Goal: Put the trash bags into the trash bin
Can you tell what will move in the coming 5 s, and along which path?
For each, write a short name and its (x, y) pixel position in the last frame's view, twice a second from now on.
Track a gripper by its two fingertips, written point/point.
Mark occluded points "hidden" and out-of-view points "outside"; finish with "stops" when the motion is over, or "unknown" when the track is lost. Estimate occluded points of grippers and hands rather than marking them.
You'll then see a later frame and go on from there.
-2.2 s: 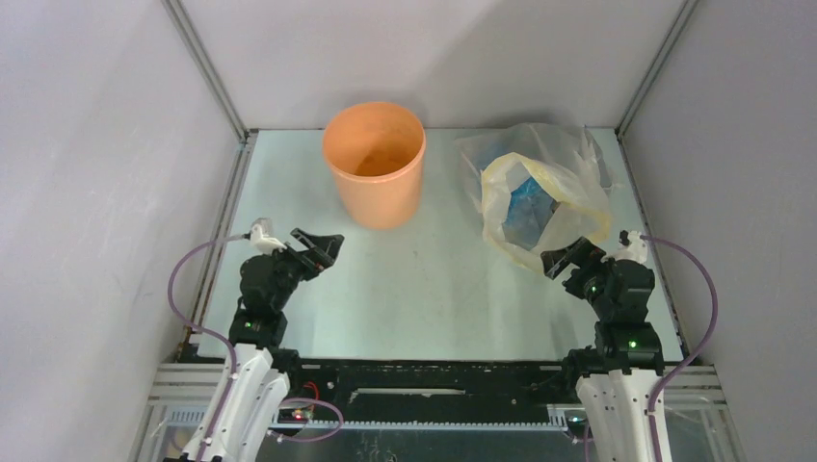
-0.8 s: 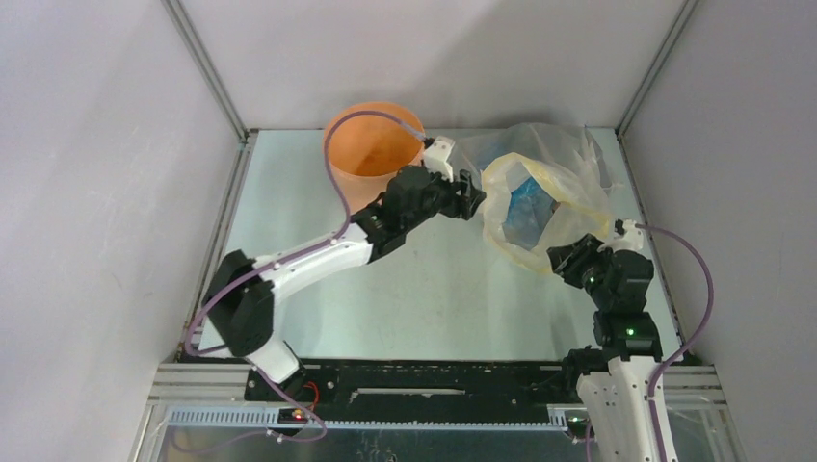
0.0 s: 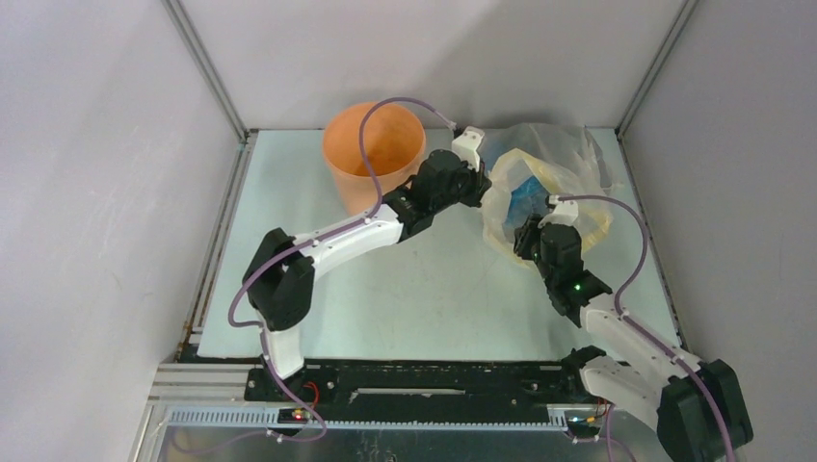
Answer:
blue trash bag: (529, 208) (528, 207) (527, 207) (528, 207) (530, 208) (530, 210) (532, 217) (512, 233) (477, 250) (472, 266) (475, 271)
robot's left gripper: (491, 183)/(491, 183) (495, 185)/(495, 185) (496, 186)/(496, 186) (500, 170)/(500, 170) (496, 173)/(496, 173) (493, 172)/(493, 172) (490, 173)/(490, 173) (497, 171)/(497, 171) (470, 154)/(499, 164) (436, 190)/(468, 205) (422, 242)/(453, 261)
robot's right gripper: (517, 229)/(525, 230) (511, 226)/(519, 227) (516, 213)/(525, 216) (524, 180)/(538, 187) (535, 178)/(541, 182) (532, 182)/(532, 182) (547, 192)/(547, 192) (527, 197)/(527, 197) (481, 227)/(492, 221) (493, 227)/(523, 220) (485, 220)/(512, 216)

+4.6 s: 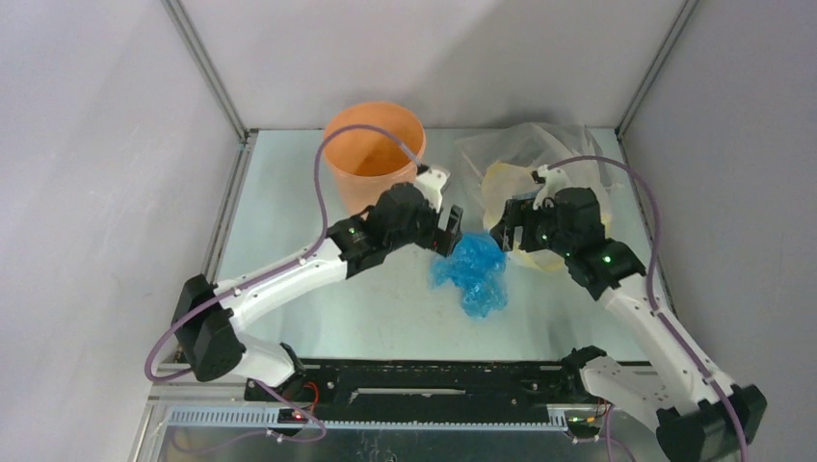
robot's left gripper: (429, 217)/(460, 234) (426, 245)/(456, 264) (434, 254)/(459, 271) (435, 260)/(453, 271) (439, 265)/(439, 265) (425, 267)/(432, 271) (426, 264)/(440, 271) (432, 263)/(444, 269) (427, 261)/(441, 267) (429, 261)/(444, 268) (439, 271)/(448, 275)
robot's right gripper: (492, 231)/(521, 226) (484, 214)/(511, 212) (501, 213)/(501, 213) (541, 187)/(543, 188) (508, 202)/(530, 201) (491, 269)/(509, 266) (492, 281)/(504, 282) (494, 282)/(497, 283) (501, 279)/(501, 279) (506, 281)/(506, 281) (508, 284)/(508, 284)

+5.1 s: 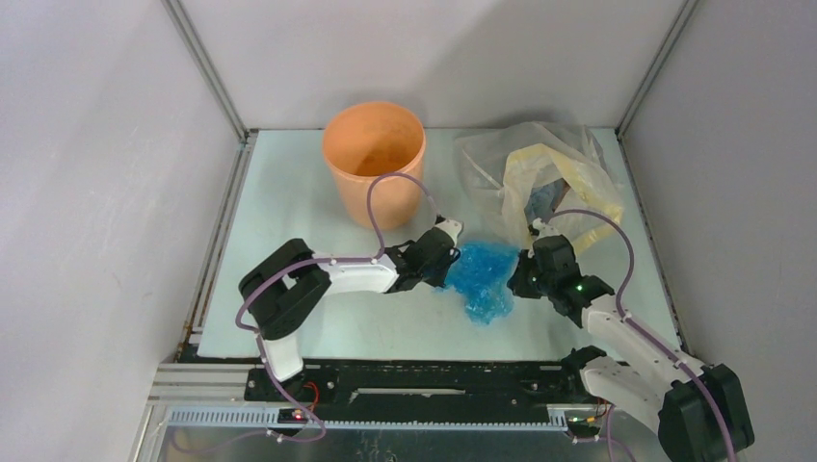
blue trash bag: (480, 278) (485, 272) (476, 272) (462, 274) (462, 276) (457, 277) (453, 277) (450, 276) (447, 266) (430, 251) (413, 264)
robot's left gripper: (444, 273)/(444, 273) (430, 257)/(430, 257) (395, 260)/(395, 260) (395, 264)/(395, 264) (403, 259)/(403, 259) (390, 258)/(390, 258) (386, 256)/(386, 256) (386, 252)/(386, 252) (383, 249)/(383, 249) (376, 228)/(376, 228) (372, 234)/(372, 234)
robot's right gripper: (509, 283)/(509, 283) (531, 273)/(531, 273) (553, 275)/(553, 275) (517, 270)/(534, 273) (469, 274)/(493, 260) (455, 260)/(473, 243) (442, 261)/(452, 244) (436, 253)/(439, 246) (448, 230)/(448, 230) (443, 239)/(460, 214) (436, 260)/(454, 232)

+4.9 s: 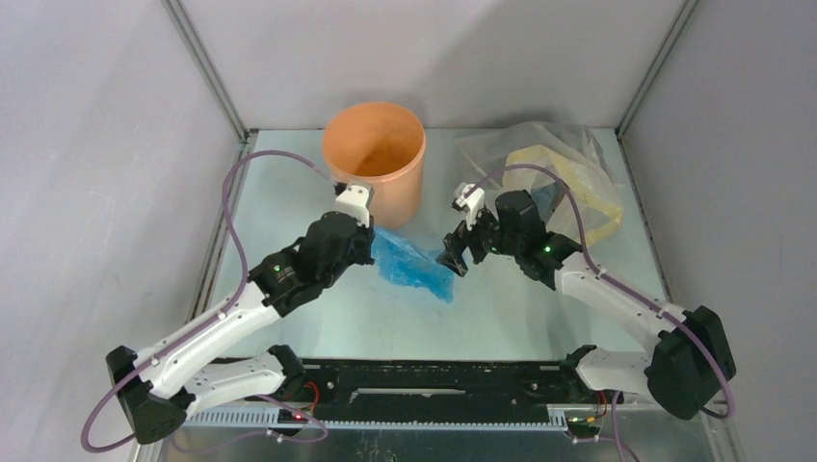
blue trash bag: (414, 264) (411, 265) (410, 264) (411, 257) (428, 247) (437, 188) (448, 248) (464, 277) (468, 283) stops
robot's left gripper: (373, 233)/(373, 233) (368, 237)/(368, 237) (367, 236)/(367, 236) (364, 235)/(364, 235) (363, 237)/(363, 237) (332, 169)/(332, 169) (387, 300)/(393, 302) (388, 263)/(407, 276) (385, 271)/(413, 286) (393, 275)/(420, 284) (413, 277)/(420, 279)
robot's right gripper: (437, 259)/(456, 232) (437, 259)/(450, 228) (434, 261)/(441, 233) (435, 238)/(435, 238) (464, 236)/(464, 236) (523, 160)/(523, 160) (489, 291)/(489, 291) (487, 263)/(487, 263) (483, 254)/(483, 254) (483, 255)/(483, 255) (491, 251)/(491, 251)

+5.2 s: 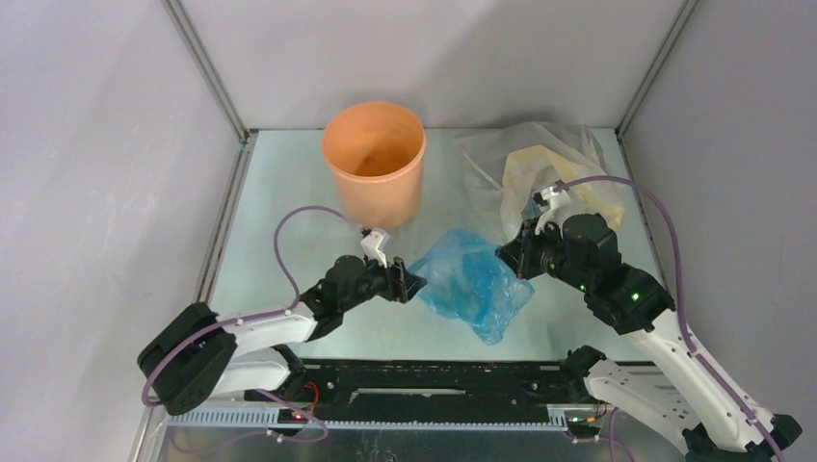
blue trash bag: (471, 283) (470, 277) (465, 243) (445, 209) (433, 220) (450, 239) (418, 159) (388, 133) (373, 113) (375, 103) (378, 103)
robot's left gripper: (407, 271)/(425, 279) (404, 278)/(419, 284) (409, 284)/(409, 284) (343, 178)/(343, 178) (395, 321)/(395, 321) (337, 224)/(337, 224) (347, 156)/(347, 156) (319, 109)/(319, 109) (323, 76)/(323, 76) (324, 52)/(324, 52) (324, 41)/(324, 41)
robot's right gripper: (497, 251)/(497, 251) (499, 249)/(499, 249) (497, 248)/(497, 248) (540, 141)/(540, 141) (503, 292)/(503, 292) (536, 211)/(536, 211) (504, 147)/(504, 147) (440, 110)/(440, 110) (433, 60)/(433, 60) (426, 53)/(426, 53) (420, 46)/(438, 40)

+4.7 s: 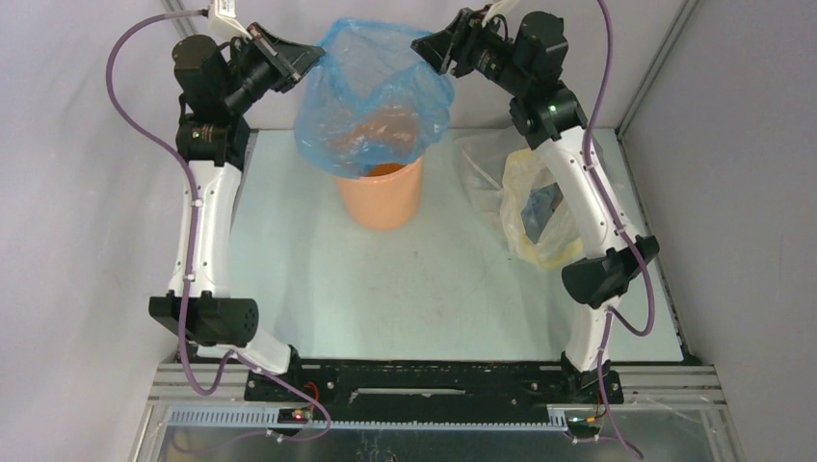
blue trash bag: (374, 101) (382, 106) (377, 111) (385, 119) (393, 122) (394, 130) (393, 140) (413, 152) (430, 159) (427, 167) (419, 168)
orange trash bin: (375, 163) (375, 163) (375, 163) (375, 163) (375, 163) (376, 164) (379, 166) (397, 178) (411, 186) stops
robot's left gripper: (322, 49)/(322, 49) (330, 41)/(330, 41) (341, 45)/(341, 45) (353, 63)/(353, 63) (353, 61)/(353, 61) (337, 87)/(337, 87) (332, 117)/(332, 117) (342, 127)/(342, 127) (363, 140)/(363, 140) (351, 118)/(351, 118) (349, 126)/(349, 126)
robot's right gripper: (413, 43)/(428, 39) (414, 47)/(423, 42) (386, 90)/(386, 90) (367, 138)/(367, 138) (381, 153)/(381, 153) (385, 152)/(385, 152) (387, 181)/(387, 181) (412, 196)/(412, 196) (434, 195)/(434, 195) (415, 176)/(430, 166) (431, 172)/(461, 150)

